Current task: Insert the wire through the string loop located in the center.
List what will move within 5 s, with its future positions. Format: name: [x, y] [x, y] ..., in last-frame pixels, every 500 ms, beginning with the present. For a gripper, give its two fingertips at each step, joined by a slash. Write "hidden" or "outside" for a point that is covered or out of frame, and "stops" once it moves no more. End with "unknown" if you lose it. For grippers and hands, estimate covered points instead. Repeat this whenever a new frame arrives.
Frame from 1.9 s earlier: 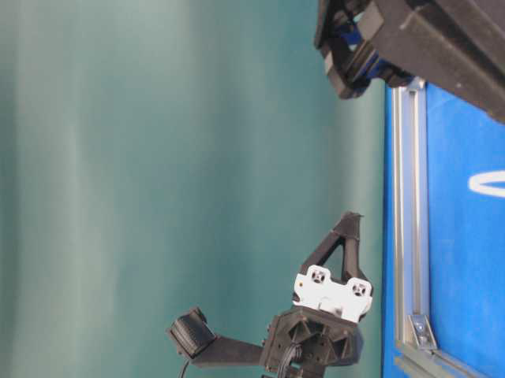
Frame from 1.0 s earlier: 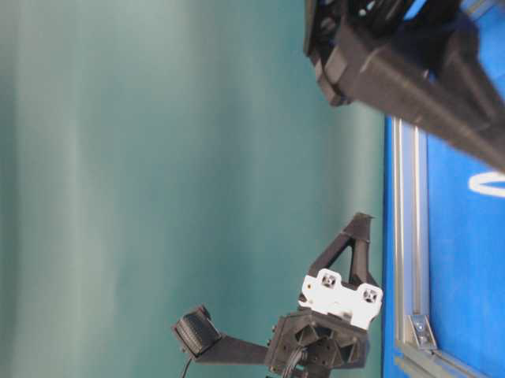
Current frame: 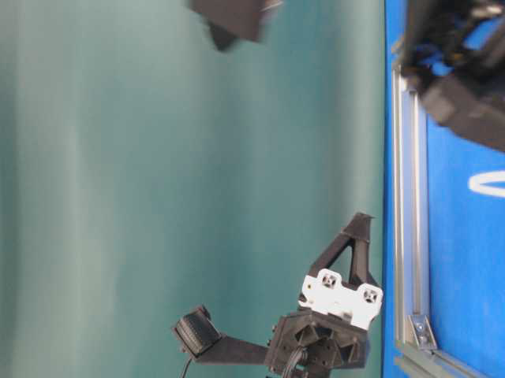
right gripper: [503, 169]/[503, 169] outside outside outside [503, 154]/[503, 155] [503, 155]/[503, 157] [503, 156]/[503, 158] [503, 155]/[503, 157] [503, 151]/[503, 152] [503, 148]/[503, 150] outside

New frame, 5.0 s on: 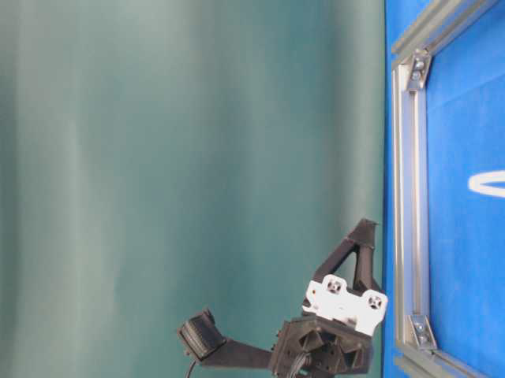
black USB wire: hidden hidden [498, 88] [493, 99] [490, 101] [490, 102] [490, 102] [490, 102] [491, 102] [497, 141] [499, 194]
right gripper: outside outside [492, 29]/[501, 26] [483, 41]/[493, 36] [480, 44]/[490, 39] [480, 44]/[489, 39] [480, 44]/[489, 39] [480, 44]/[489, 39] [481, 44]/[491, 39] [490, 87]/[500, 83] [494, 152]/[503, 148]

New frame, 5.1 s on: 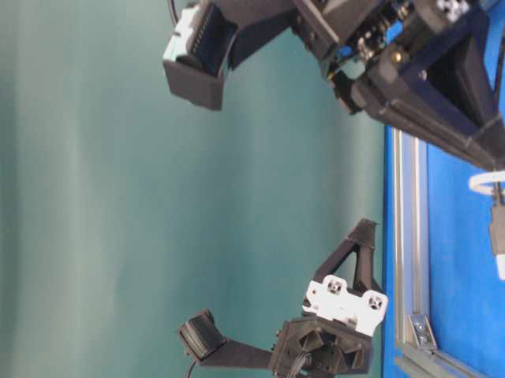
left gripper: [367, 220]/[371, 221] [367, 220]/[371, 221] [377, 215]/[383, 217] [410, 219]/[418, 222] [426, 224]/[441, 230] [430, 225]/[467, 236] [477, 228]/[503, 243] [485, 229]/[503, 244] [492, 229]/[503, 244] [499, 226]/[503, 236] [503, 224]/[503, 228]

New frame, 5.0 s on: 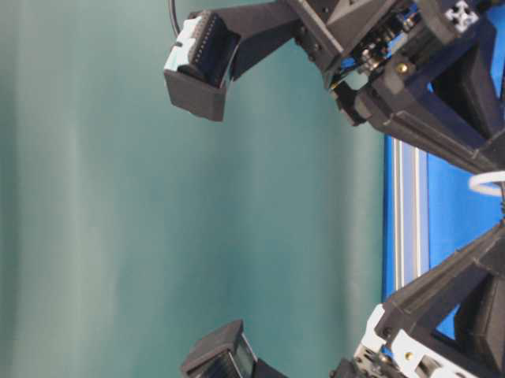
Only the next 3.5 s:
black USB wire: [503, 205] hidden hidden hidden [491, 303] [487, 318] hidden hidden
left gripper: [503, 224]/[503, 228] [503, 228]/[503, 233] [503, 228]/[503, 232] [503, 256]/[503, 261] outside outside outside outside
right gripper: [496, 174]/[503, 169] [485, 176]/[503, 158] [484, 175]/[503, 150] [484, 175]/[503, 150] [482, 174]/[503, 149] [479, 171]/[503, 146] [477, 167]/[503, 141] [435, 159]/[482, 134]

